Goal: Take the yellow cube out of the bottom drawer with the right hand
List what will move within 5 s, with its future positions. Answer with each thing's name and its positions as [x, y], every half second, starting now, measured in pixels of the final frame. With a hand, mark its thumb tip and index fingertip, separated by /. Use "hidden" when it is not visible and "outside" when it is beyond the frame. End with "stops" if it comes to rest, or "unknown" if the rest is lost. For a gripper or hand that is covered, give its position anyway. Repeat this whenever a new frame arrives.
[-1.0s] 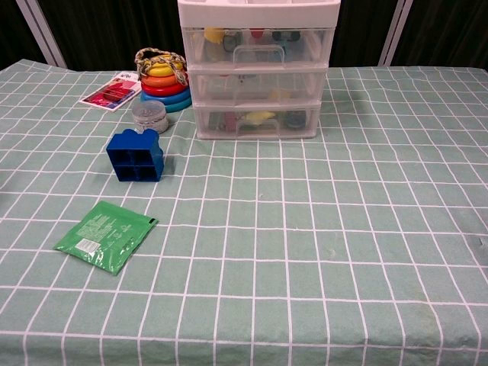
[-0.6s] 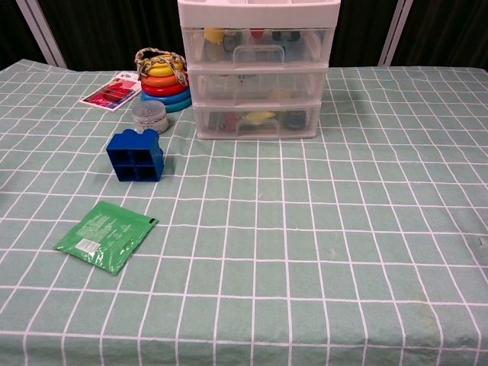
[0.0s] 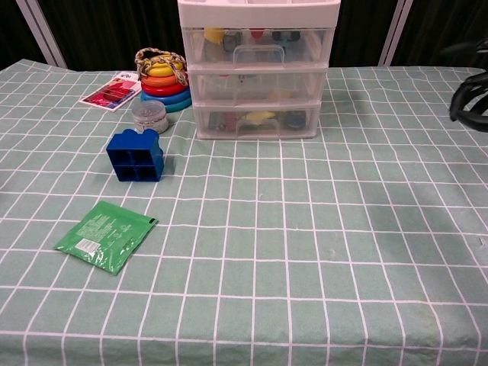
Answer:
yellow cube: [280, 98] [280, 98] [280, 98] [280, 98] [279, 98] [276, 98] [274, 105] [274, 108] [274, 108] [274, 109] [276, 118]
clear plastic drawer: [257, 111] [257, 111] [257, 111] [257, 111] [256, 111] [254, 111] [253, 115] [253, 117] [253, 117] [254, 118] [254, 129]
yellow wrapped candy: [258, 117] [258, 117] [258, 117] [258, 117] [258, 117] [255, 117] [254, 121] [254, 124] [254, 124] [254, 124] [255, 135]
pink binder clip: [230, 120] [230, 120] [230, 120] [230, 120] [229, 120] [226, 120] [224, 125] [223, 127] [223, 127] [224, 129] [224, 142]
dark blue round toy: [295, 118] [295, 118] [295, 118] [295, 118] [295, 118] [293, 118] [293, 122] [294, 124] [294, 124] [294, 126] [295, 138]
right robot hand: [453, 114]/[440, 53] [343, 126]/[319, 100] [288, 131]/[266, 118] [265, 137]/[242, 128] [262, 138]/[240, 130] [258, 138]/[234, 130] [260, 143]/[234, 136] [266, 139]/[245, 122] [283, 134]/[265, 108] [288, 139]/[271, 115] [293, 154]/[271, 132]

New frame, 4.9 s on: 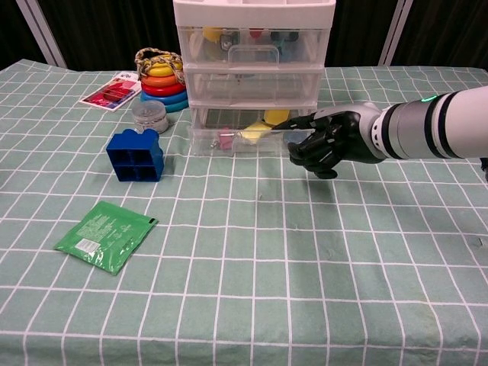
yellow cube: [276, 115] [277, 126] [278, 132] [278, 132] [278, 132] [278, 133] [275, 132] [254, 119] [272, 167] [286, 203] [281, 200]
clear plastic drawer: [254, 126] [254, 137] [254, 143] stops
yellow wrapped candy: [255, 132] [255, 144] [255, 151] stops
pink binder clip: [225, 139] [223, 152] [221, 159] stops
dark blue round toy: [295, 135] [297, 147] [297, 154] stops
right robot hand: [292, 150]/[271, 128] [297, 165]/[271, 141] [302, 163]/[275, 136] [292, 136]/[251, 71] [287, 121]/[240, 90] [294, 136]/[247, 114] [292, 138]/[257, 125] [269, 125]/[240, 111] [287, 176]/[258, 159] [330, 195]/[290, 152] [369, 163]/[313, 82]

